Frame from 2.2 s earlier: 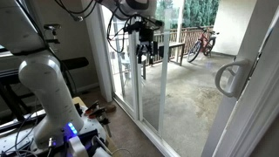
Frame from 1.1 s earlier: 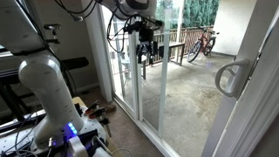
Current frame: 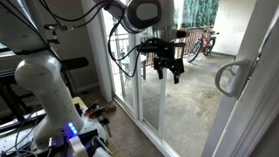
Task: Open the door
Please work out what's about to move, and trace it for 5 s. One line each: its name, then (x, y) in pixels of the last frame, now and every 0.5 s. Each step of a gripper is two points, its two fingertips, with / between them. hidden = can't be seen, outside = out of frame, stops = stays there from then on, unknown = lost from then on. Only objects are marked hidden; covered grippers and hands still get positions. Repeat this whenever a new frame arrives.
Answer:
gripper: (176, 83)/(162, 79) (192, 86)/(177, 83) (200, 90)/(185, 83) (206, 83)/(192, 76) (207, 84)/(192, 76) (214, 76)/(198, 68) (223, 74)/(203, 68) (232, 81)/(210, 75) (232, 84)/(210, 78) (232, 84)/(211, 78) (231, 81)/(209, 76)

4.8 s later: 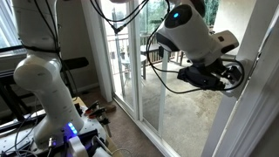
white-framed sliding glass door: (188, 72) (188, 72) (188, 72) (188, 72) (188, 72) (184, 72) (178, 71) (173, 71) (172, 71) (172, 71) (169, 71)
gripper: (232, 82)/(210, 77) (229, 83)/(207, 77) (229, 81)/(207, 76) (222, 77)/(203, 74) (222, 77)/(203, 75) (218, 78)/(199, 77) (207, 76)/(190, 76) (203, 73)/(186, 74) (201, 72)/(185, 73) (201, 72)/(185, 73) (200, 67)/(185, 69)

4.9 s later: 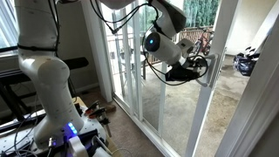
white-framed sliding glass door: (171, 71) (165, 71) (158, 70) (150, 69) (143, 67) (139, 65) (138, 65) (136, 64) (132, 63) (128, 61) (126, 60)
gripper: (201, 68)/(186, 70) (196, 66)/(182, 68) (186, 63)/(174, 65) (173, 60)/(162, 63) (162, 57)/(152, 60) (157, 54)/(148, 57) (155, 54)/(145, 57) (151, 55)/(142, 58) (144, 56)/(136, 59) (138, 54)/(129, 57) (137, 52)/(129, 55)

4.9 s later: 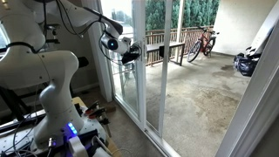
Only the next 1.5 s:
gripper: (137, 51)/(128, 54) (138, 57)/(129, 60) (138, 58)/(130, 61) (141, 61)/(132, 63)

